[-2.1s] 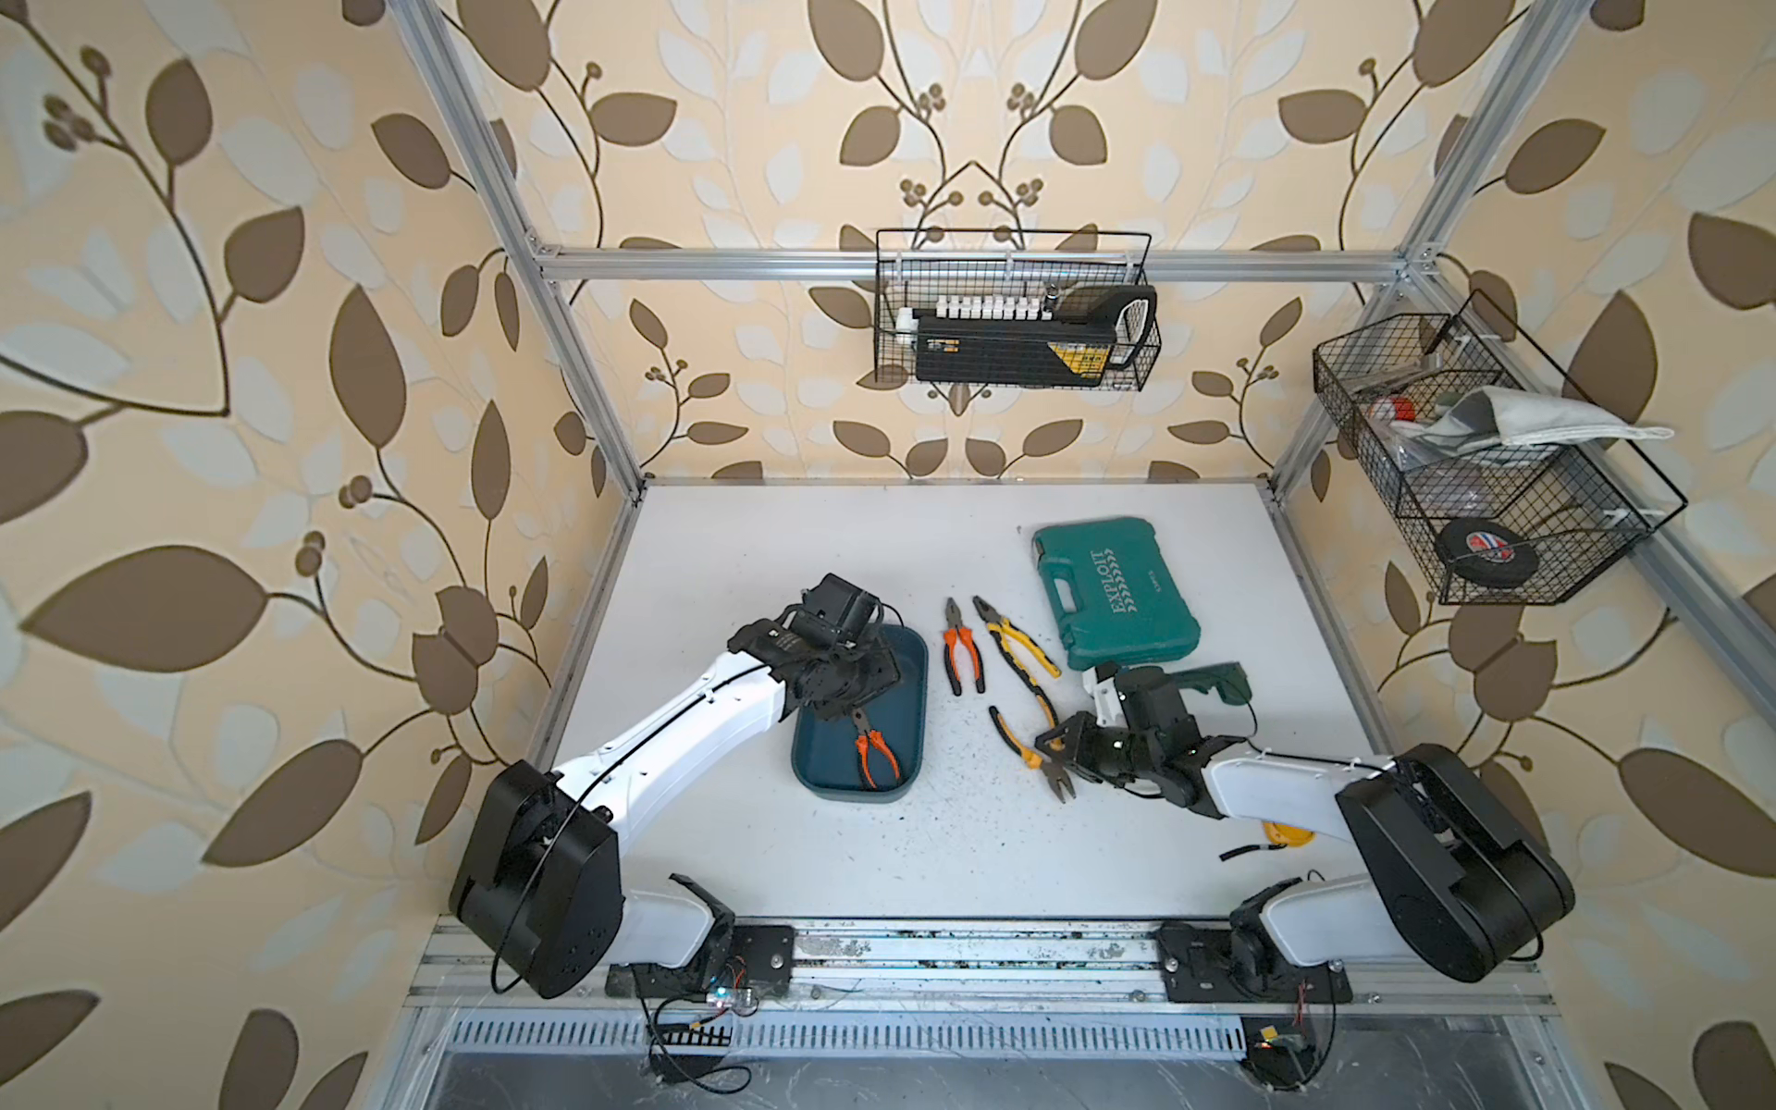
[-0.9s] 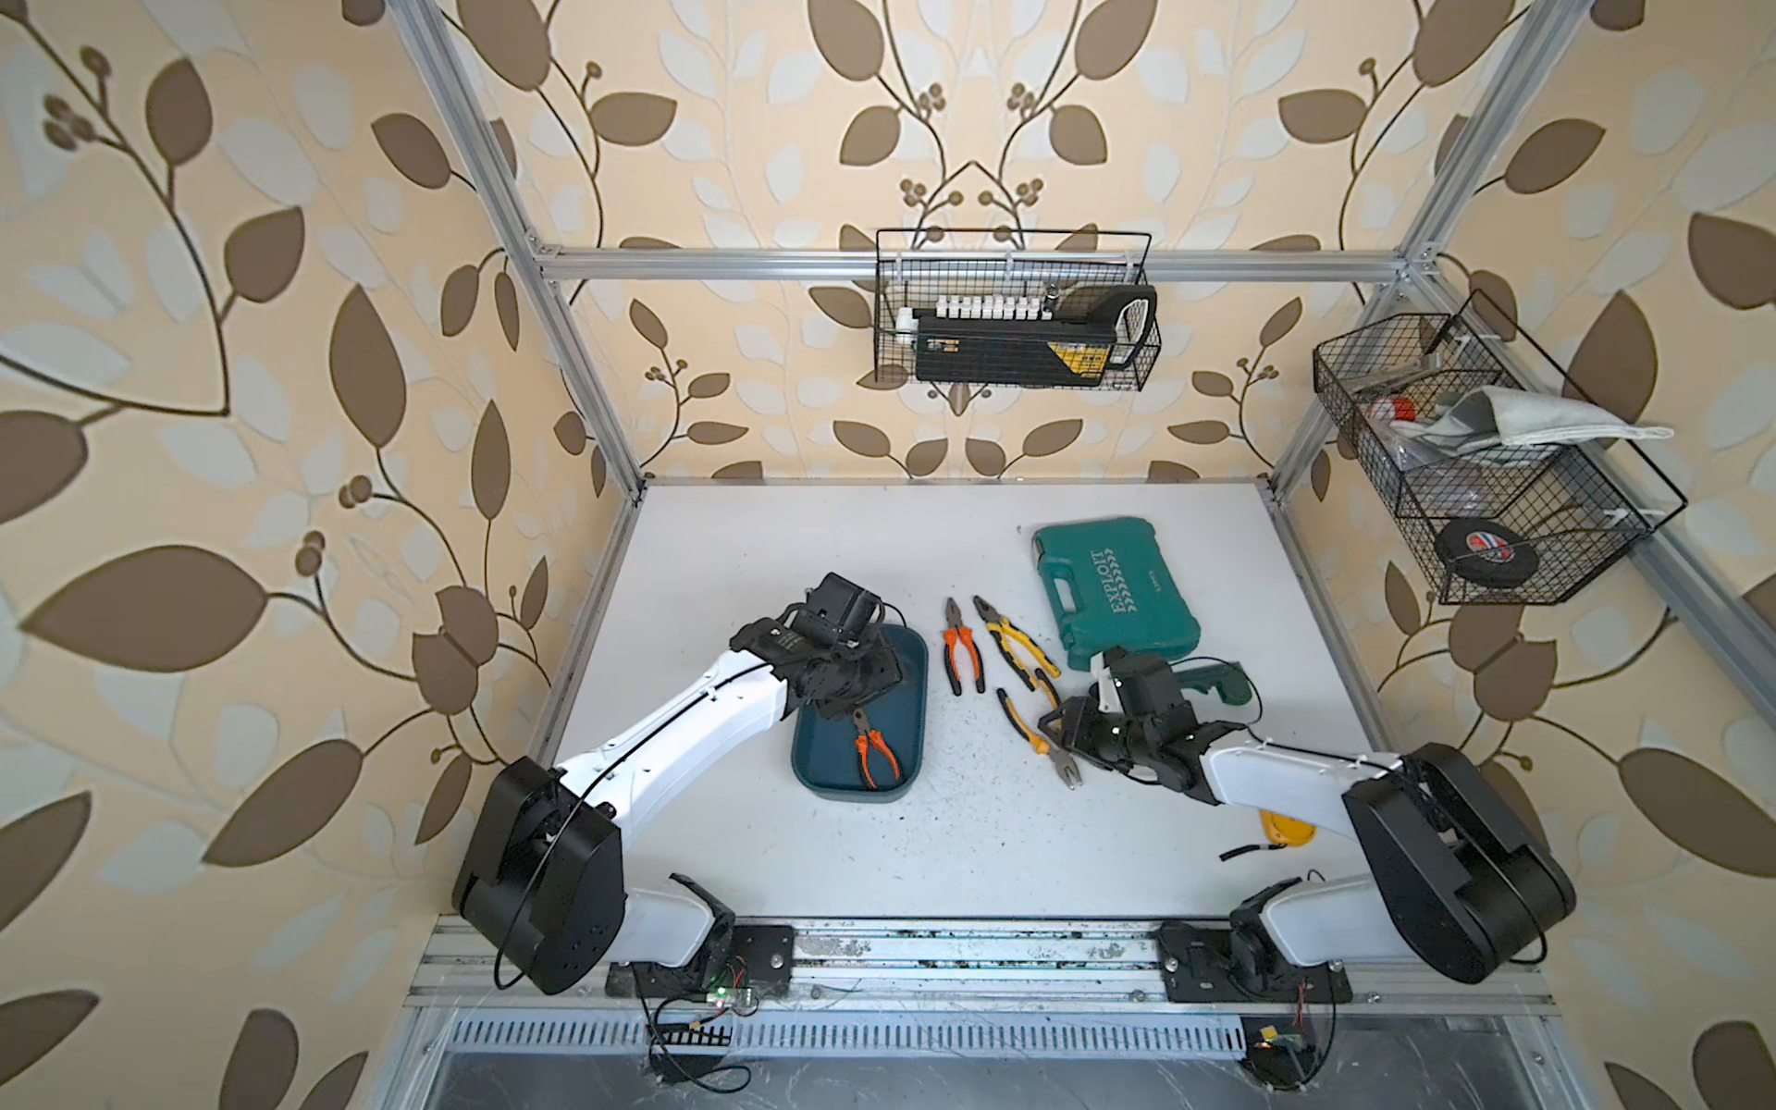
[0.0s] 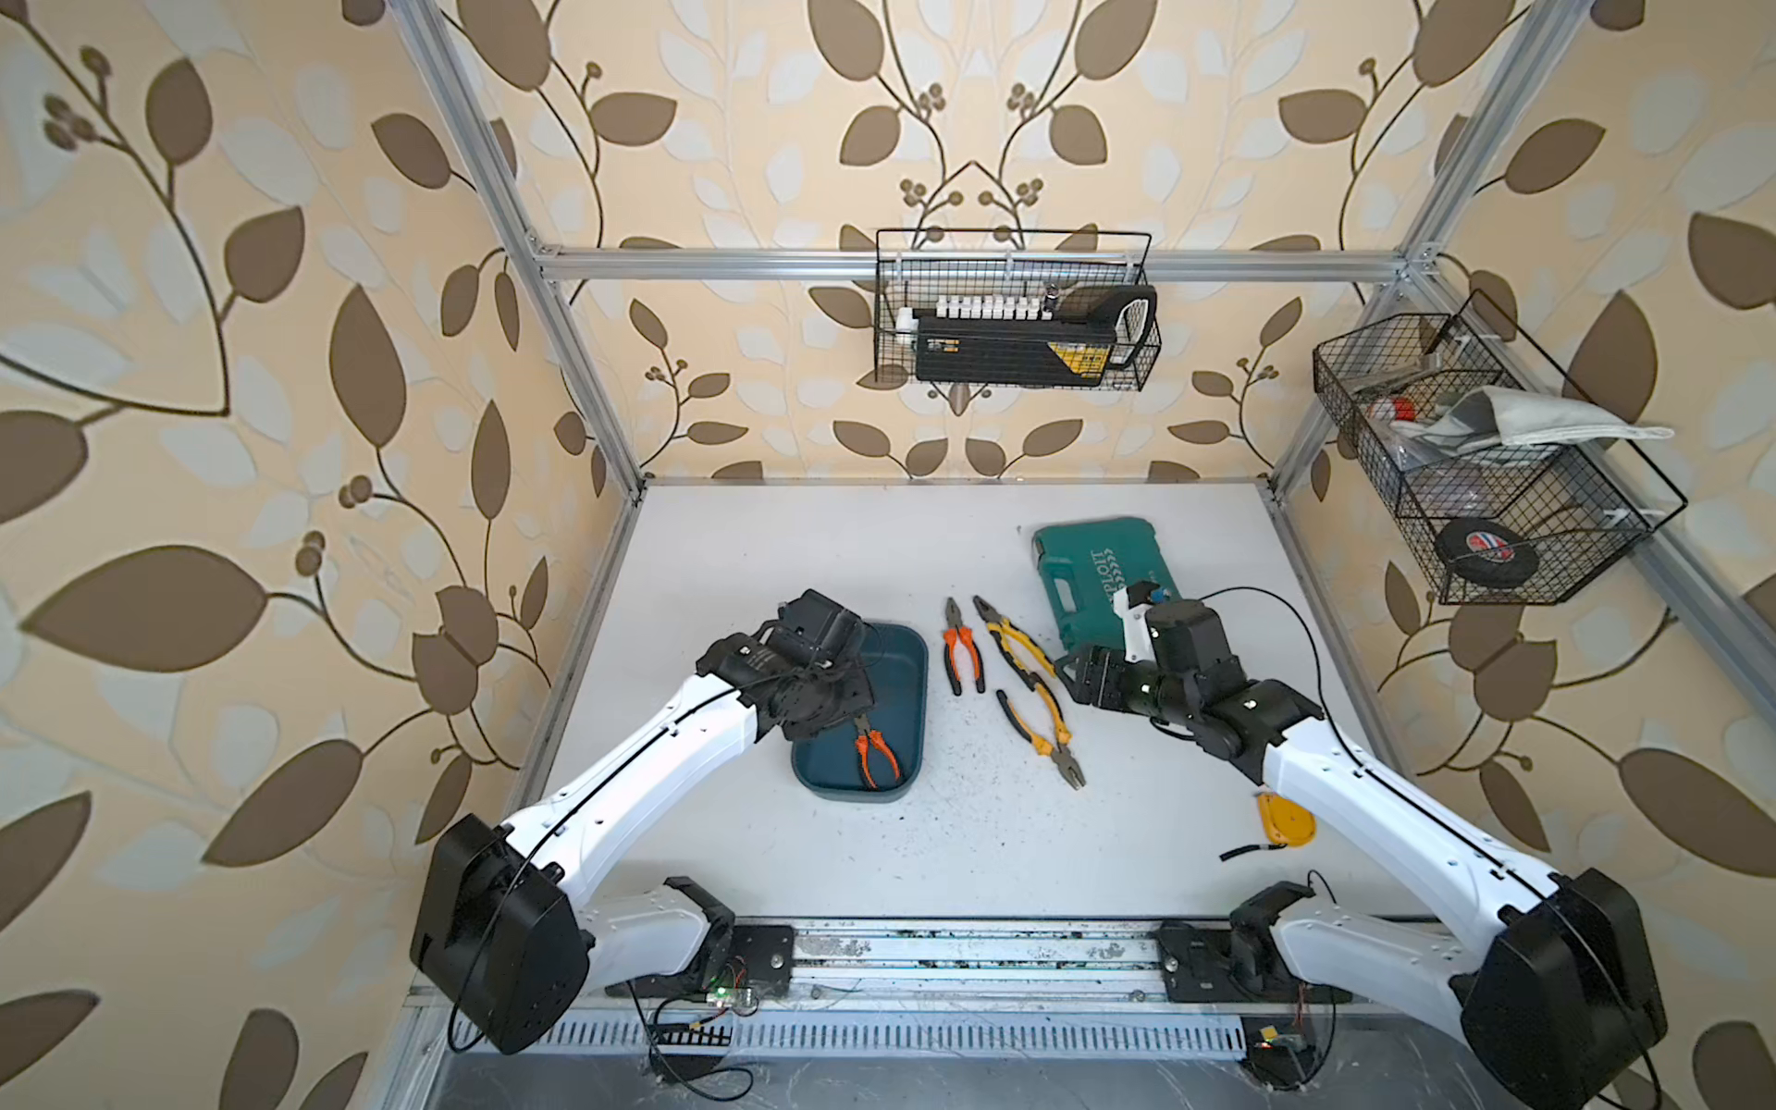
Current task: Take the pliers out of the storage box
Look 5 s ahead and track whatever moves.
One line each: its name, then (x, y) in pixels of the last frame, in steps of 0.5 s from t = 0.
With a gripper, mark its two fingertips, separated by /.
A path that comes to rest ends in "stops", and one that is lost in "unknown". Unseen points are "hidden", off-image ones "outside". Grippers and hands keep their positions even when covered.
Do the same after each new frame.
robot's left gripper: (828, 714)/(871, 694) (813, 741)/(856, 723) (812, 746)/(855, 727) (813, 746)/(856, 728) (817, 766)/(859, 750) (853, 729)/(886, 714) (857, 742)/(902, 725) (845, 755)/(884, 738) (850, 774)/(882, 762) (867, 761)/(875, 759) (857, 737)/(864, 735)
robot's right gripper: (1056, 667)/(1101, 675) (1002, 718)/(1041, 724) (1009, 717)/(1050, 723) (1006, 695)/(1048, 701) (1045, 684)/(1090, 686) (1039, 677)/(1084, 679) (1034, 680)/(1079, 682) (1029, 678)/(1075, 680) stops

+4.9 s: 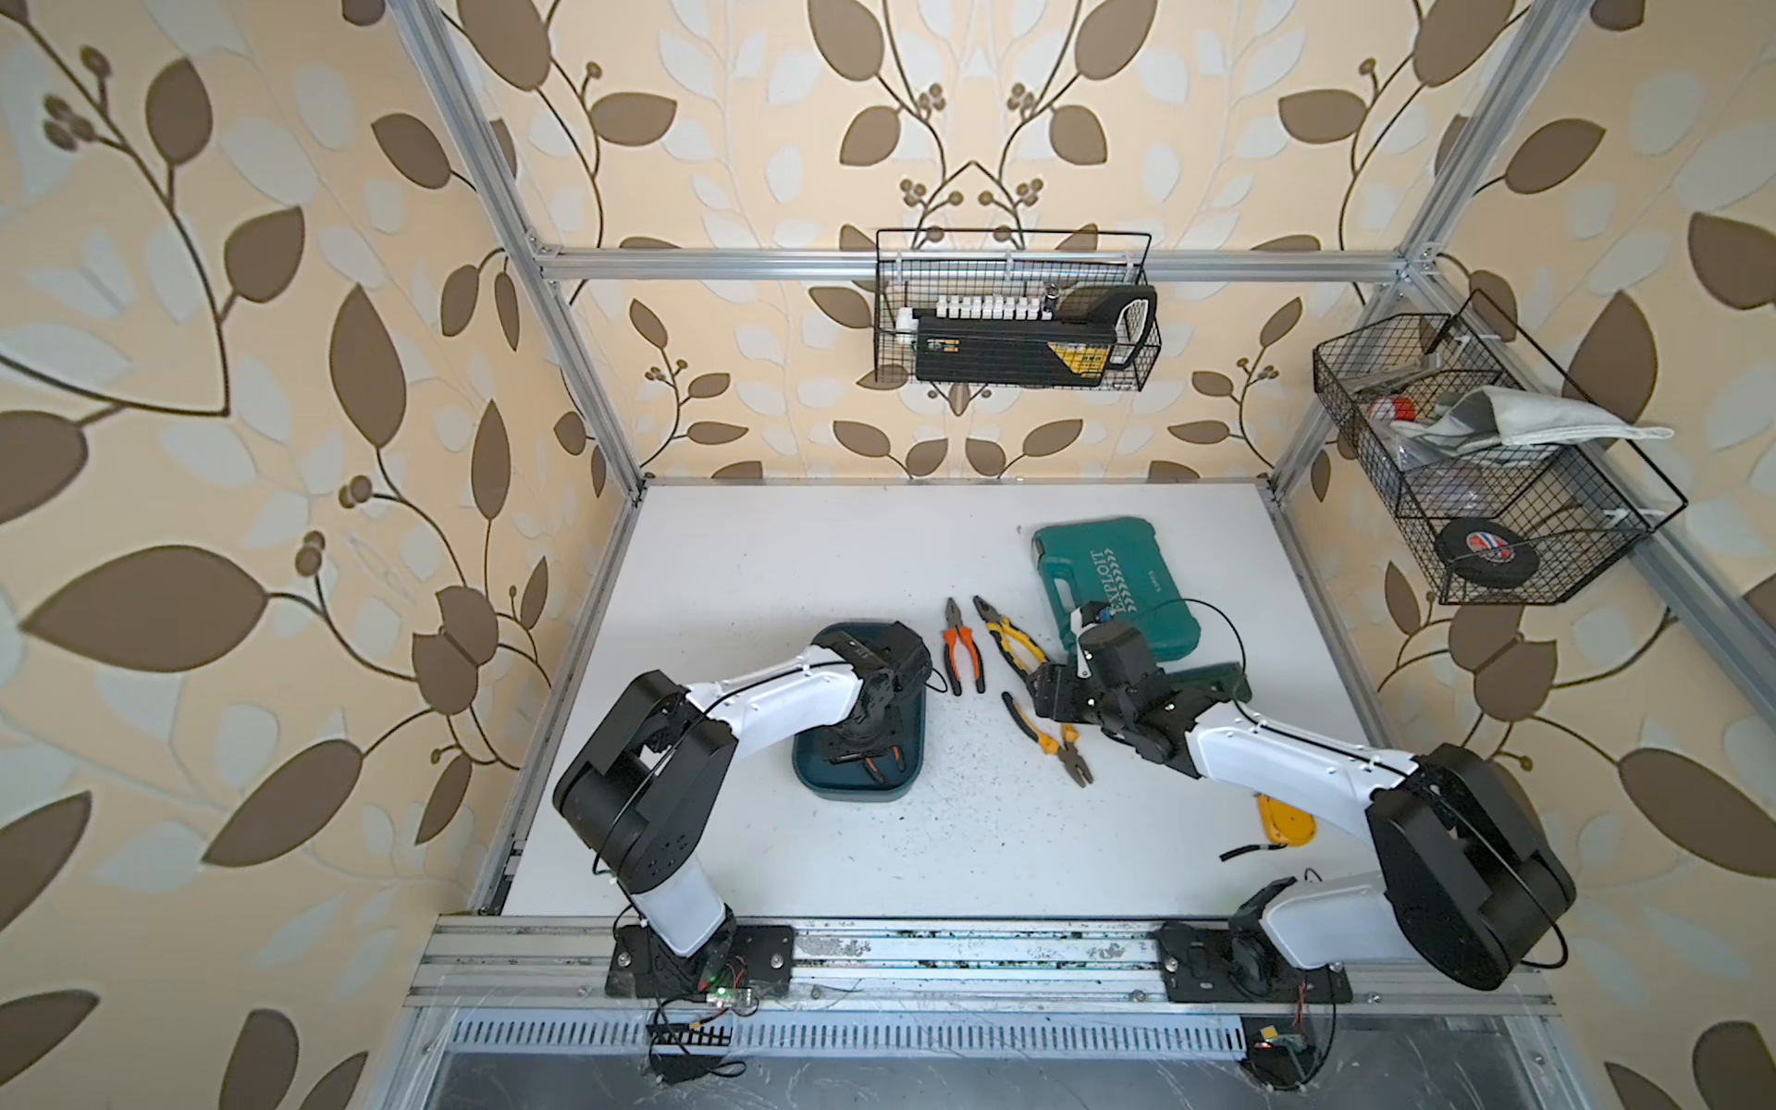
orange-handled long-nose pliers: (874, 741) (874, 708) (903, 705) (926, 714) (938, 718) (937, 716) (935, 715) (969, 727) (1015, 765) (997, 792) (979, 776)
robot's left gripper: (859, 750)/(866, 748) (860, 711)/(868, 710) (893, 721)/(901, 720) (915, 734)/(922, 734) (924, 733)/(932, 732) (925, 730)/(933, 729) (905, 734)/(935, 732) (838, 688)/(882, 672) (760, 725)/(797, 693) (732, 729)/(773, 698) (736, 733)/(778, 704)
robot's right gripper: (1029, 682)/(1074, 686) (990, 668)/(1027, 677) (959, 662)/(983, 681) (929, 667)/(950, 681) (929, 666)/(948, 678) (918, 678)/(926, 682) (915, 683)/(919, 686) (972, 660)/(976, 662) (1000, 745)/(1005, 746) (977, 761)/(981, 762) (963, 744)/(968, 745)

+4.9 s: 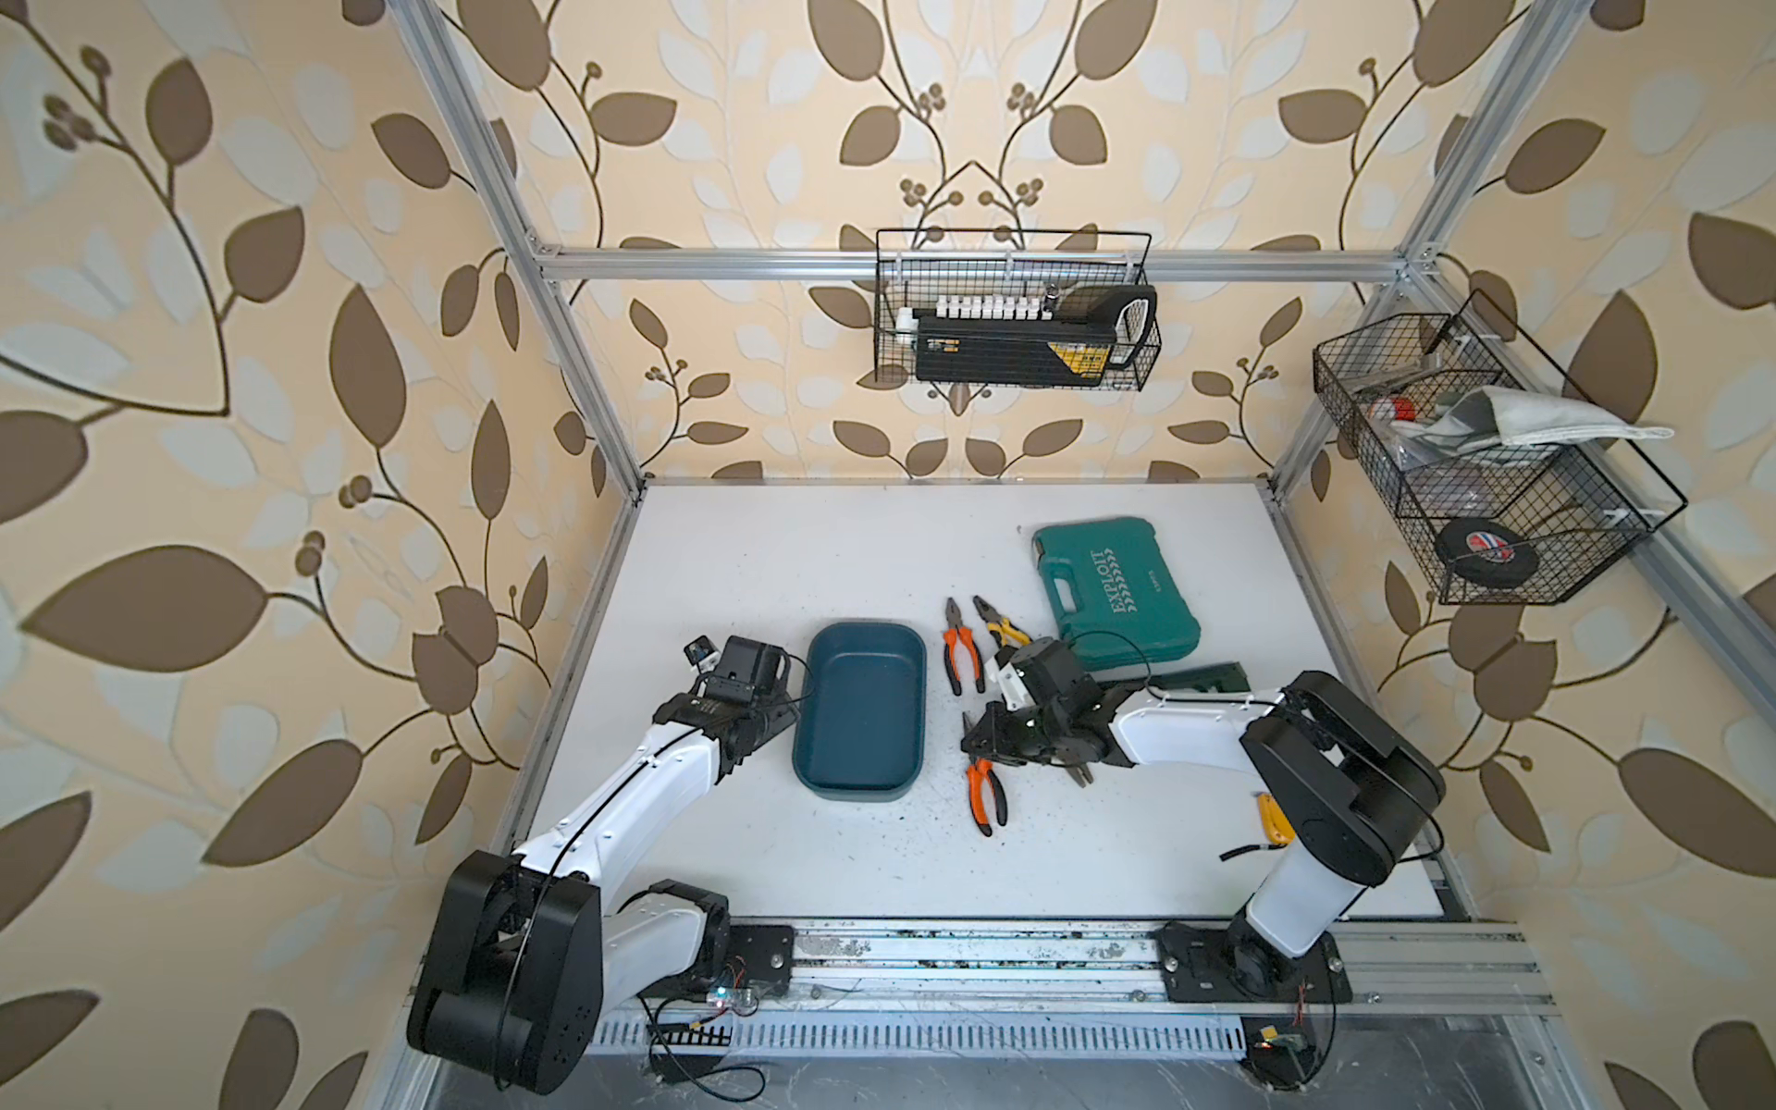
robot's left gripper: (736, 733)/(778, 704) (737, 732)/(780, 703) (741, 733)/(783, 703) (743, 733)/(785, 704) (743, 733)/(785, 704) (743, 733)/(785, 704) (743, 729)/(787, 700) (748, 734)/(803, 694) (750, 722)/(803, 682) (754, 714)/(808, 677) (722, 716)/(779, 675)
robot's right gripper: (965, 745)/(969, 747) (960, 739)/(965, 740) (953, 728)/(976, 730) (973, 731)/(999, 730) (966, 756)/(993, 742) (965, 732)/(993, 721) (951, 705)/(1018, 681) (1072, 565)/(1151, 566) (1157, 626)/(1236, 629) (1158, 641)/(1229, 645) (1152, 634)/(1223, 637)

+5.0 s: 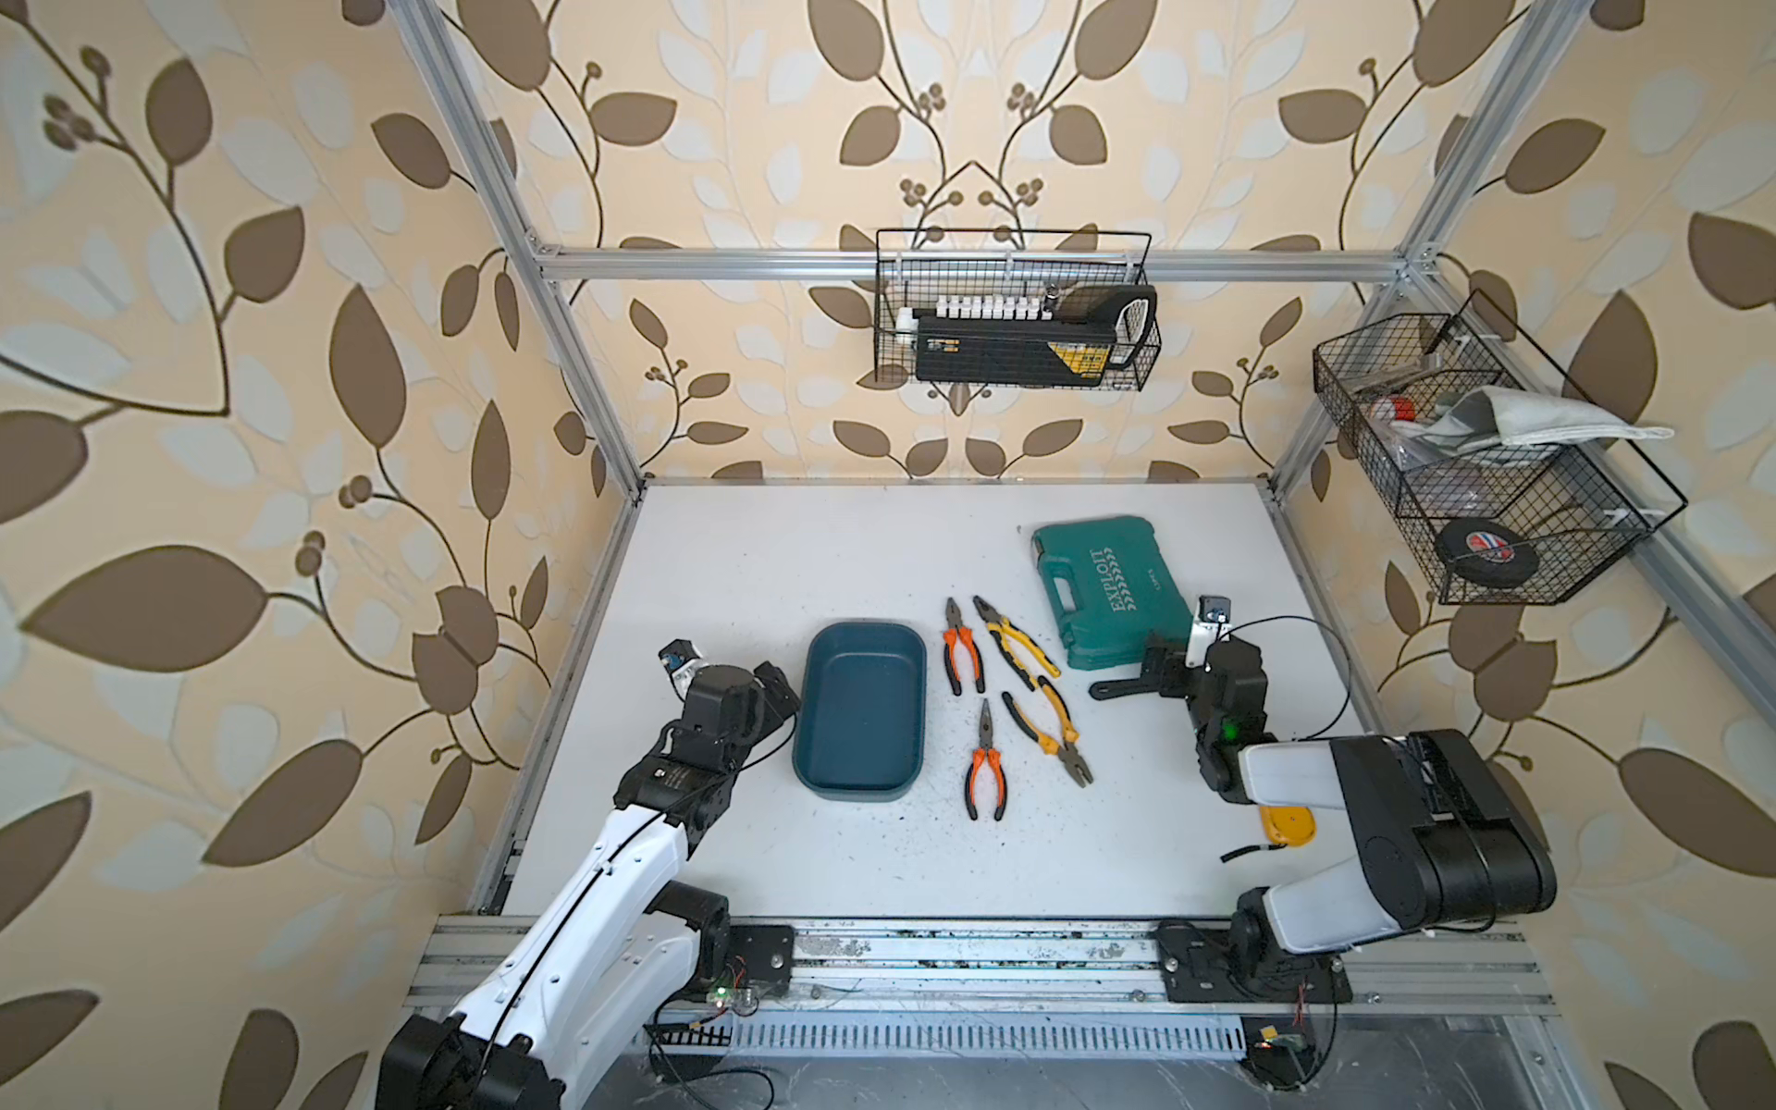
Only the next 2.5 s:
robot's left gripper: (722, 716)/(779, 675) (679, 640)/(747, 611) (661, 674)/(728, 656) (674, 656)/(740, 642) stops

